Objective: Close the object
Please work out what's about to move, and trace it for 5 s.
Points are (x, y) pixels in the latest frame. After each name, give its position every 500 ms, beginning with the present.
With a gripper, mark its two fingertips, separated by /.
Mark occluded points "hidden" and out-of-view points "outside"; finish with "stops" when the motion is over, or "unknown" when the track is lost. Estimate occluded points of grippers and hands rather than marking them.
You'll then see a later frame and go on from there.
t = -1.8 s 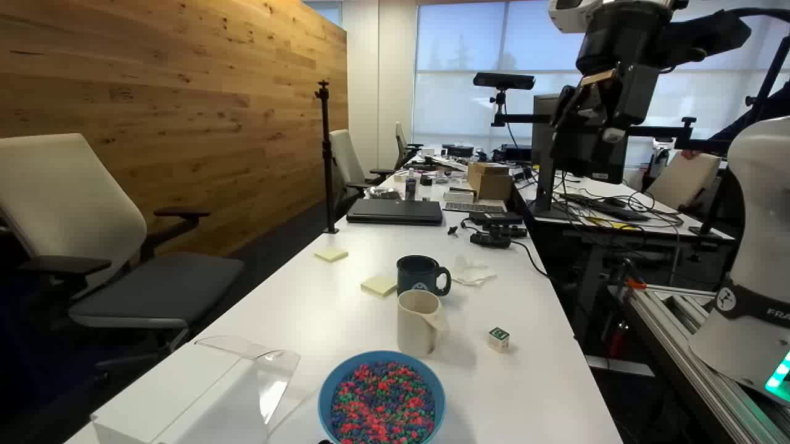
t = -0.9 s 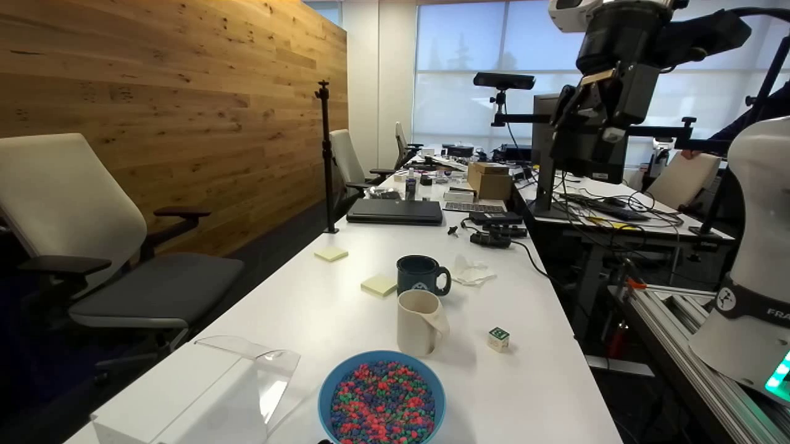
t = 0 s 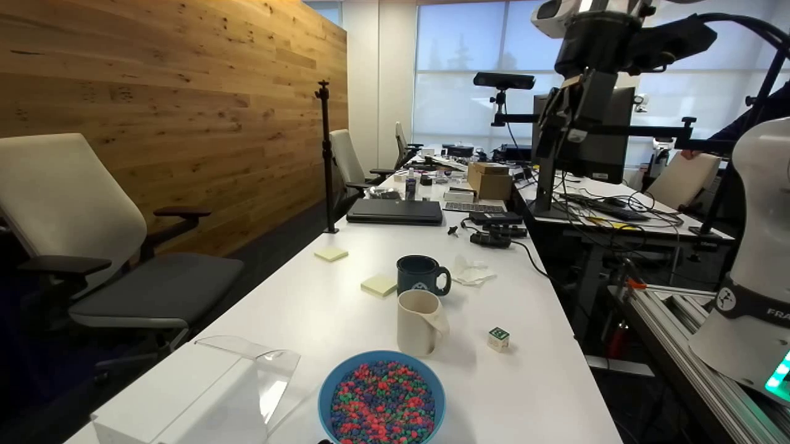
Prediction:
gripper: (541, 160)/(563, 163) (484, 130)/(488, 131) (427, 136)/(418, 136) (423, 146)/(413, 148) (396, 179)/(382, 185) (380, 214)/(362, 214) (361, 219)/(341, 220) (360, 228)/(341, 229) (351, 267)/(337, 270) (326, 280)/(315, 279) (306, 301)/(293, 301)

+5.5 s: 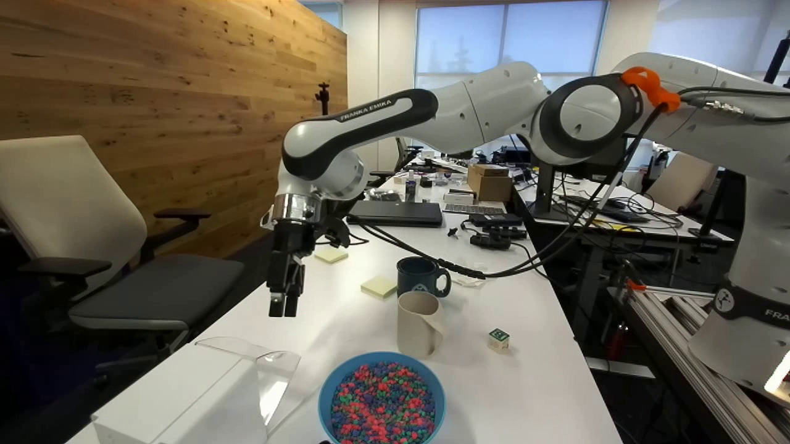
clear plastic tilt-out bin: (258, 381) (258, 381) (258, 381) (258, 381) (258, 381) (258, 381) (258, 381) (257, 381) (255, 380) (246, 381) (237, 383)
gripper: (290, 318)/(276, 317) (286, 327)/(266, 328) (282, 341)/(256, 344) (282, 344)/(254, 347) (283, 347)/(255, 350) (283, 357)/(257, 361) (281, 357)/(256, 361) (275, 358)/(256, 362) (273, 361)/(253, 365) (266, 362)/(247, 366) (260, 359)/(240, 362)

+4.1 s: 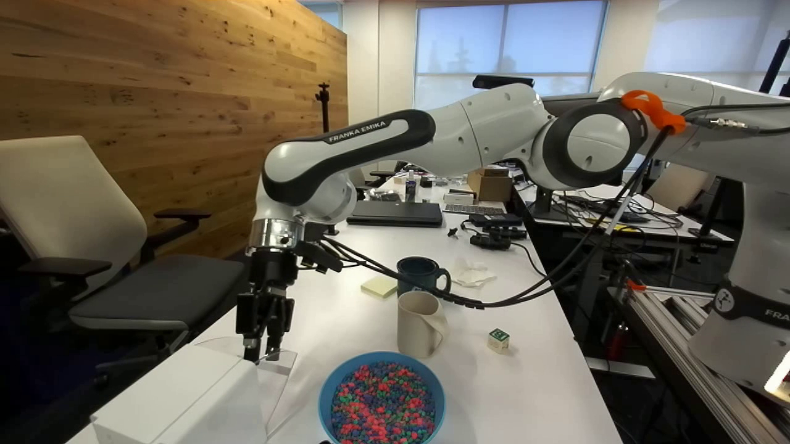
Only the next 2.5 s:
clear plastic tilt-out bin: (254, 380) (245, 382) (236, 383) (227, 385) stops
gripper: (272, 361)/(252, 365) (265, 361)/(246, 365) (259, 359)/(240, 362) (250, 343)/(221, 345) (246, 294)/(221, 290) (293, 256)/(278, 260)

